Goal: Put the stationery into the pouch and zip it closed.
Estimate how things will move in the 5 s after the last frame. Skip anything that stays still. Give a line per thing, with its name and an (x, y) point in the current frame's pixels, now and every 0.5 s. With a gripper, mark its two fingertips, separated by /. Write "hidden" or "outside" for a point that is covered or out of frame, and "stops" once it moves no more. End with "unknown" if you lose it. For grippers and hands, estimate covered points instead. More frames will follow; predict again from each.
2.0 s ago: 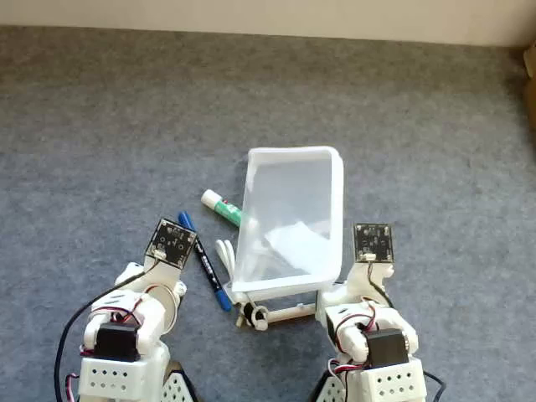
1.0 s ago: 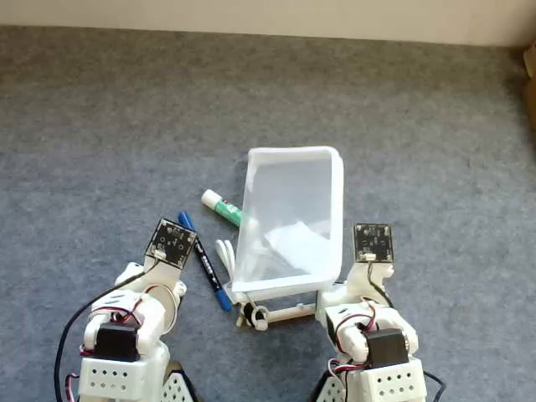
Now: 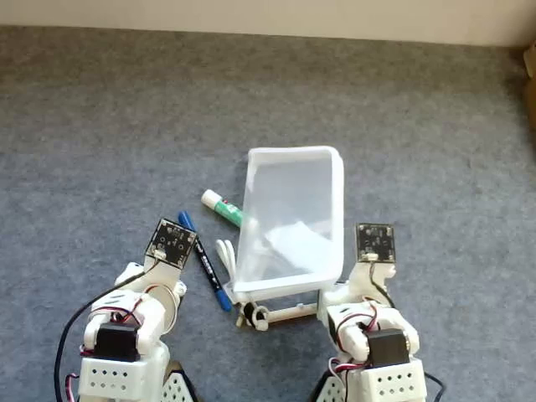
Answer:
translucent mesh zipper pouch: (291, 222) (307, 217) (307, 215) (306, 214) (305, 209) (306, 192) (307, 183) stops
coiled white cable with black strap: (240, 282) (244, 280) (244, 280) (244, 279) (242, 278) (238, 267) (235, 260) (235, 260) (234, 262) (232, 264) (229, 264)
right gripper: (336, 281)/(343, 280) (369, 268)/(376, 270) (366, 251)/(374, 249) (328, 258)/(336, 255) (308, 273)/(316, 269) (298, 269)/(308, 265) (288, 266)/(307, 260) (273, 271)/(304, 263) (267, 272)/(301, 266) (263, 272)/(297, 270) (259, 271)/(292, 271)

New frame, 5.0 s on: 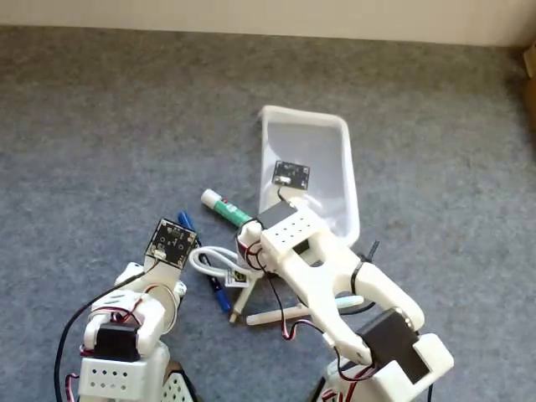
translucent mesh zipper pouch: (307, 181) (306, 179) (303, 174) (304, 176) (304, 176) (304, 176) (304, 176) (304, 176) (304, 172) (304, 166) (303, 164)
coiled white cable with black strap: (229, 264) (236, 275) (249, 305) (245, 305) (246, 305) (246, 306) (246, 308) (254, 320) (255, 310) (255, 294) (256, 283)
pastel pink and blue pen: (305, 311) (305, 311) (306, 312) (306, 313) (306, 313) (306, 314) (306, 315) (308, 322) stops
right gripper: (259, 271)/(292, 271) (264, 269)/(279, 271) (269, 267)/(282, 265) (272, 266)/(302, 259) (264, 273)/(297, 265) (265, 276)/(294, 270) (266, 279)/(286, 274) (275, 286)/(285, 281) (275, 273)/(284, 268) (273, 255)/(281, 250) (272, 242)/(281, 237)

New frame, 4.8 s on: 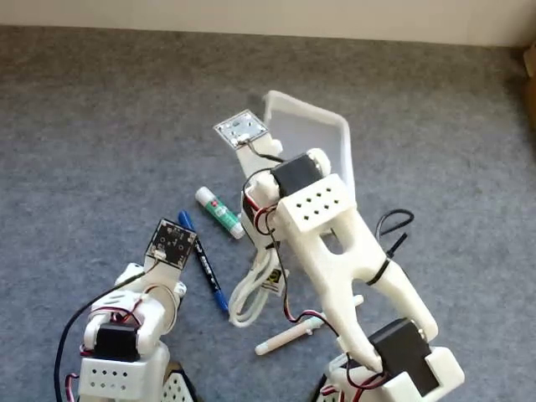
translucent mesh zipper pouch: (304, 163) (302, 164) (301, 164) (299, 165) (294, 172) (292, 175) (282, 175) (276, 174) (267, 171) stops
coiled white cable with black strap: (255, 284) (256, 282) (256, 281) (256, 283) (255, 298) (255, 304) (257, 306) (269, 304) (293, 293) (318, 286) (328, 282)
left gripper: (159, 261)/(166, 264) (159, 242)/(168, 245) (169, 225)/(193, 232) (191, 213)/(242, 227) (201, 205)/(242, 227) (204, 208)/(241, 228) (208, 211)/(228, 222) (213, 214)/(221, 217) (209, 212)/(215, 214) stops
right gripper: (271, 244)/(280, 239) (274, 239)/(282, 234) (276, 236)/(284, 231) (274, 238)/(283, 233) (268, 251)/(277, 246) (267, 256)/(275, 251) (266, 258)/(274, 253) (277, 254)/(285, 250) (306, 245)/(314, 240) (335, 240)/(343, 237) (348, 238)/(356, 235)

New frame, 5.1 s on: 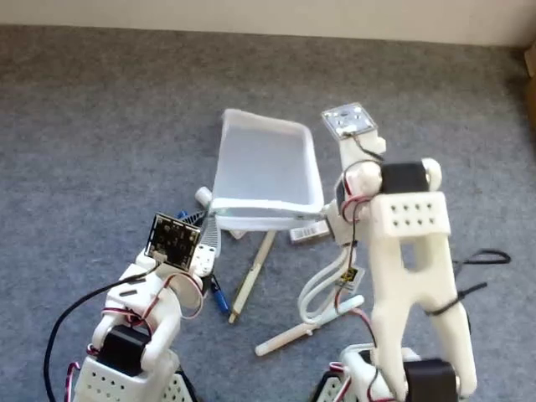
translucent mesh zipper pouch: (265, 173) (271, 188) (268, 191) (259, 200) (246, 204) (223, 191) (200, 178) (194, 178) stops
coiled white cable with black strap: (329, 281) (315, 301) (319, 310) (311, 281) (292, 268) (278, 252) (265, 221) (249, 216) stops
white eraser with barcode sleeve: (312, 231) hidden hidden hidden (312, 231) (312, 231) (312, 231) (312, 231) (312, 231) (314, 233) (316, 244)
left gripper: (207, 210)/(214, 214) (203, 209)/(236, 221) (202, 206)/(224, 220) (195, 205)/(207, 215) (183, 199)/(190, 204) (156, 180)/(163, 183) (133, 171)/(139, 172) (128, 172)/(134, 173) stops
right gripper: (350, 237)/(358, 234) (332, 257)/(341, 253) (333, 263)/(342, 259) (328, 257)/(355, 245) (330, 245)/(367, 231) (335, 231)/(371, 225) (327, 226)/(362, 227) (322, 220)/(354, 233) (319, 218)/(348, 240) (318, 220)/(343, 243) (318, 227)/(337, 245)

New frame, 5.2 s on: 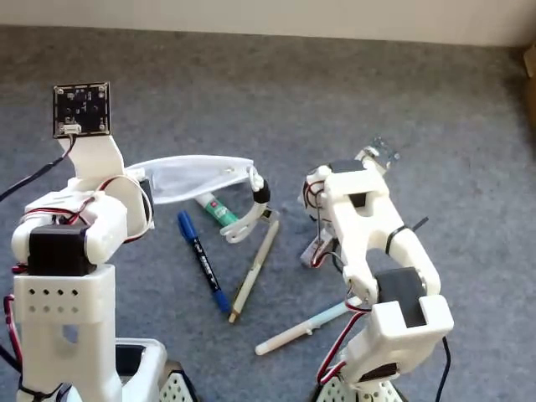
translucent mesh zipper pouch: (193, 178) (193, 178) (193, 178) (193, 178) (193, 176) (194, 174) (195, 171) (198, 160) (201, 151) stops
coiled white cable with black strap: (249, 214) (249, 214) (249, 214) (249, 214) (248, 215) (247, 215) (247, 215) (246, 206) (259, 200) stops
white eraser with barcode sleeve: (317, 248) (313, 244) (313, 241) (313, 239) (308, 225) (296, 193) (284, 162) (251, 127) (217, 106) (211, 109) (213, 126)
left gripper: (126, 174)/(133, 175) (126, 174)/(133, 175) (126, 174)/(133, 175) (126, 174)/(133, 175) (127, 173)/(134, 174) (128, 170)/(134, 171) (129, 168)/(135, 169) (130, 158)/(137, 158) (135, 148)/(141, 148) (139, 149)/(145, 149) (140, 151)/(146, 151)
right gripper: (317, 230)/(335, 245) (313, 229)/(330, 240) (312, 226)/(329, 235) (312, 222)/(329, 230) (306, 207)/(323, 213) (291, 178)/(308, 180) (277, 148)/(293, 146) (244, 109)/(262, 105) (213, 82)/(233, 76) (207, 91)/(225, 83) (209, 111)/(226, 103)

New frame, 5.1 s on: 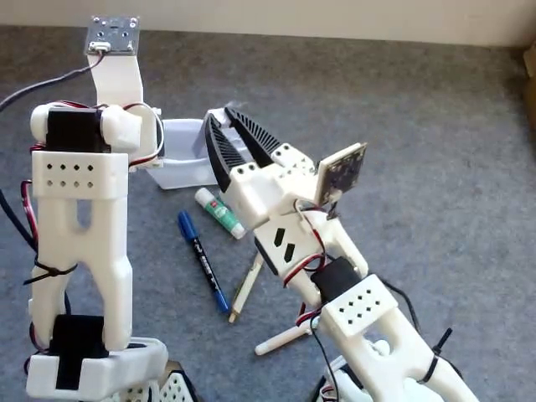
translucent mesh zipper pouch: (203, 152) (204, 155) (200, 152) (195, 148) (184, 148) (161, 151) (140, 144) (116, 141) (94, 143) (103, 144) (126, 143)
coiled white cable with black strap: (259, 201) hidden hidden hidden (249, 178) (217, 171) (204, 157) (181, 145) (160, 142) (167, 146) (190, 150)
green and white glue stick: (221, 213) hidden hidden hidden (221, 213) (221, 213) (221, 213) (221, 213) (221, 213) hidden (271, 184)
white eraser with barcode sleeve: (214, 129) (193, 151) hidden hidden hidden hidden hidden hidden hidden hidden hidden
left gripper: (140, 151)/(147, 151) (142, 151)/(148, 151) (137, 148)/(143, 148) (132, 146)/(139, 146) (119, 146)/(126, 146) (95, 152)/(102, 150) (77, 153)/(84, 151) (55, 156)/(61, 154) (36, 160)/(42, 157) (46, 158)/(52, 155) (71, 152)/(77, 150)
right gripper: (209, 115)/(226, 107) (182, 147)/(197, 135) (199, 144)/(220, 131) (216, 141)/(244, 127) (229, 152)/(262, 138) (236, 183)/(271, 172) (231, 203)/(265, 190) (222, 217)/(254, 203) (215, 220)/(244, 207) (224, 210)/(246, 200) (251, 190)/(269, 182)

